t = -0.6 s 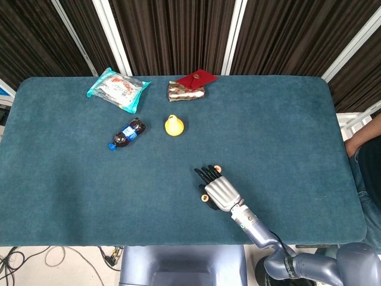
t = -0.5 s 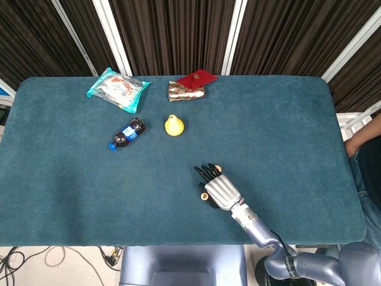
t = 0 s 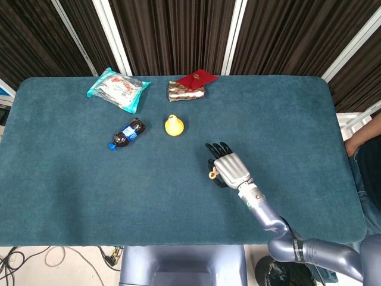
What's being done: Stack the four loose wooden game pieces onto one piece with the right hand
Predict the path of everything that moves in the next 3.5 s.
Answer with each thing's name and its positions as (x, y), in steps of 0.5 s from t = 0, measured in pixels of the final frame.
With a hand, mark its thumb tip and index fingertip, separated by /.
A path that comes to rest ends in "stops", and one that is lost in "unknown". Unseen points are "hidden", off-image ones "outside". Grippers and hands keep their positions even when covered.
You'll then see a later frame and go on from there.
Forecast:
round wooden game piece: (213, 175) (216, 171) stops
silver and black robot hand: (214, 178)/(211, 170) (218, 174)/(215, 167) (221, 172)/(218, 164) (221, 172)/(217, 164) (220, 173)/(216, 165) (220, 171)/(216, 161) (235, 168)/(230, 150) (255, 166)/(250, 141)

